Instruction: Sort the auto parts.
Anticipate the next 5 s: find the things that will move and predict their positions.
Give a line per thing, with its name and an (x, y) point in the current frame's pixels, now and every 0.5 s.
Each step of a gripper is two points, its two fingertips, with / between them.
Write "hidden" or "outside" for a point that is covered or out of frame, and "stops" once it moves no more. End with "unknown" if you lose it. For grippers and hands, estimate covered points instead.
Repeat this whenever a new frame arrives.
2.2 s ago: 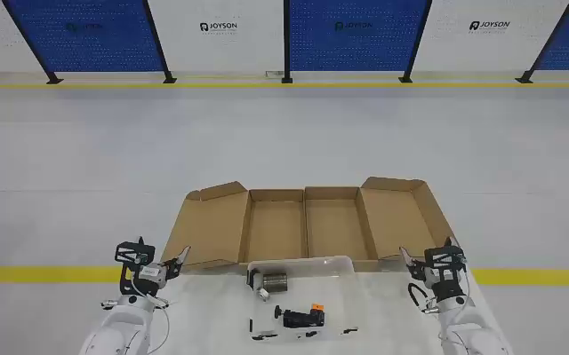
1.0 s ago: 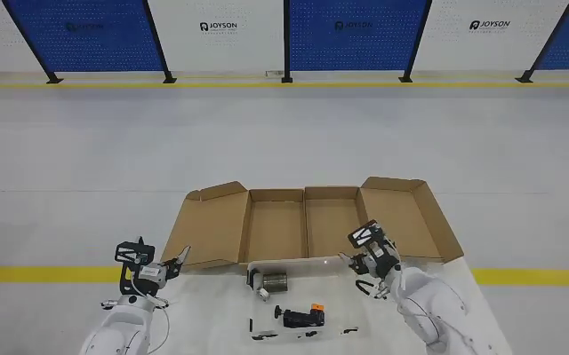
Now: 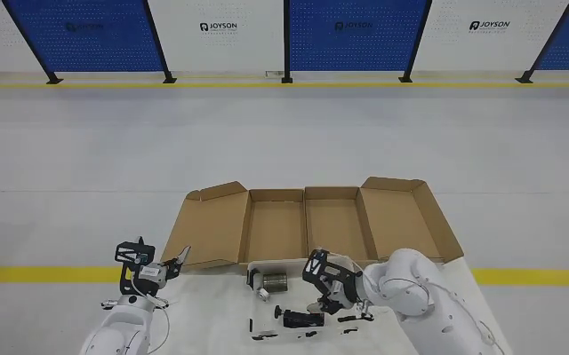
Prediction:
black and orange plastic part: (301, 317) (301, 317) (301, 317) (300, 318) (300, 317) (300, 313) (299, 309) (299, 307) (305, 290) (315, 260) (326, 229)
right gripper: (307, 308)/(319, 259) (301, 309)/(311, 264) (295, 310)/(304, 275) (290, 321)/(302, 292) (292, 322)/(301, 302) (293, 319)/(300, 305) (293, 315)/(301, 301) (293, 312)/(301, 298) (300, 294)/(309, 281) (311, 262)/(320, 251) (321, 230)/(331, 220)

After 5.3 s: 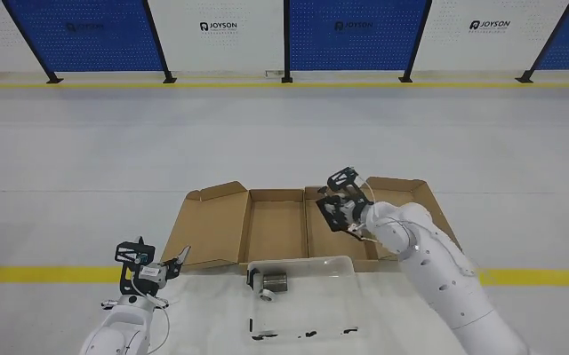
black and orange plastic part: (332, 211) (327, 225) (322, 231) stops
left gripper: (140, 237)/(189, 247) (140, 237)/(189, 247) (140, 237)/(189, 247) (140, 237)/(189, 247) (140, 237)/(189, 247) (140, 237)/(189, 247) (156, 239)/(203, 254) (193, 249)/(230, 276) (227, 264)/(246, 304) (255, 274)/(260, 325) (261, 271)/(263, 318)
right gripper: (327, 211)/(338, 202) (324, 222)/(336, 216) (303, 225)/(336, 209) (293, 246)/(326, 219) (286, 272)/(314, 235) (284, 272)/(309, 228) (301, 283)/(320, 228) stops

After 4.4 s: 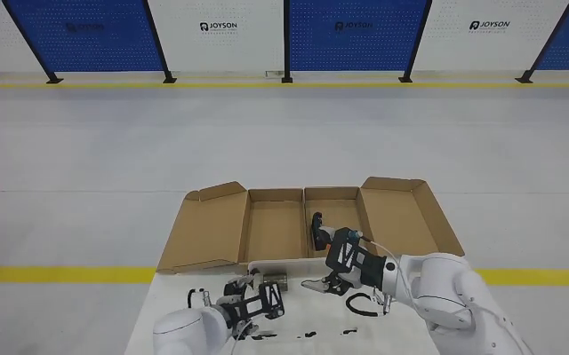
metal cylinder: (276, 282) (276, 282) (276, 282) (275, 282) (277, 278) (277, 282) (276, 289) (275, 290) hidden (281, 289) (284, 292)
white ring: (267, 295) hidden hidden hidden (280, 301) (307, 308) (327, 315) (332, 314) stops
left gripper: (254, 275)/(260, 327) (260, 272)/(262, 319) (264, 269)/(264, 313) (265, 269)/(265, 311) (270, 267)/(270, 309) (271, 273)/(273, 317) (267, 279)/(271, 325) (268, 276)/(282, 320) (269, 274)/(290, 310) (275, 279)/(288, 302) (281, 284)/(289, 301)

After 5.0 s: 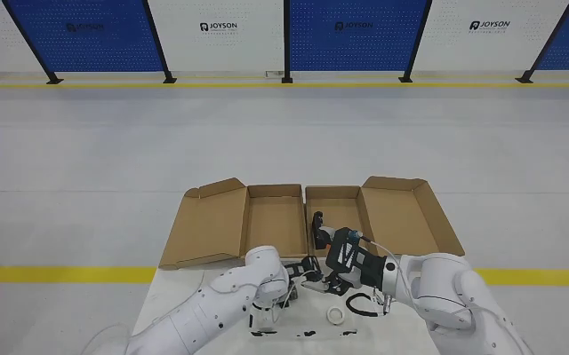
metal cylinder: (284, 292) (280, 286) (275, 250) (265, 242) (258, 238) (254, 249) stops
left gripper: (281, 284)/(289, 301) (276, 278)/(284, 296) (271, 242)/(279, 260) (261, 234)/(270, 251) (252, 229)/(265, 246) (250, 215)/(283, 245) (270, 232)/(297, 277) (271, 242)/(294, 290) (270, 276)/(275, 327) (271, 306)/(269, 353) (271, 306)/(269, 353)

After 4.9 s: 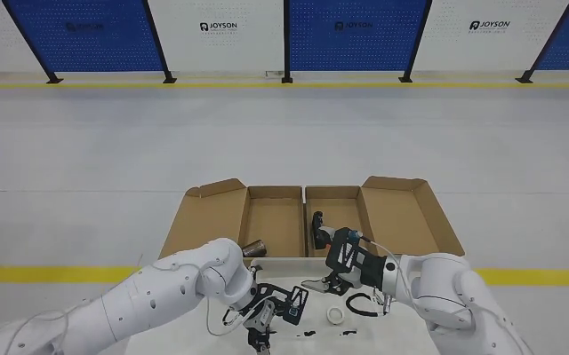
left gripper: (271, 306)/(269, 353) (271, 306)/(269, 353) (269, 316)/(265, 353) (268, 325)/(260, 353) (267, 324)/(260, 353) (266, 324)/(259, 353) (266, 323)/(259, 353) (269, 300)/(266, 353) (260, 260)/(255, 320) (256, 249)/(250, 309) (239, 234)/(234, 292)
right gripper: (301, 283)/(320, 228) (301, 283)/(320, 228) (301, 283)/(320, 228) (301, 283)/(320, 228) (301, 283)/(320, 228) (301, 283)/(320, 228) (301, 283)/(320, 228) (301, 283)/(320, 228) (301, 280)/(319, 227) (295, 276)/(315, 229) (296, 286)/(318, 244)

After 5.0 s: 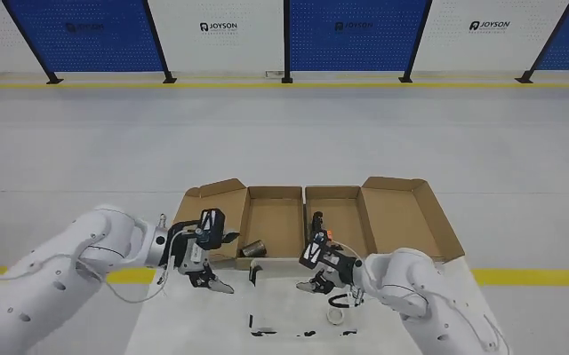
white ring: (335, 315) (335, 315) (335, 315) hidden hidden hidden (323, 312) (321, 311) (312, 304) (305, 302) (293, 282)
left gripper: (239, 234)/(234, 292) (234, 234)/(229, 292) (233, 233)/(229, 292) (233, 233)/(229, 292) (233, 233)/(229, 292) (233, 233)/(229, 292) (233, 233)/(229, 292) (233, 233)/(229, 292) (233, 233)/(229, 292) (229, 225)/(228, 284) (205, 214)/(211, 270)
right gripper: (296, 286)/(318, 244) (306, 302)/(332, 264) (313, 309)/(336, 276) (325, 314)/(337, 286) (330, 316)/(338, 301) (326, 317)/(333, 304) (322, 315)/(327, 304) (320, 314)/(325, 303) (311, 308)/(316, 296) (303, 307)/(309, 295) (291, 287)/(296, 275)

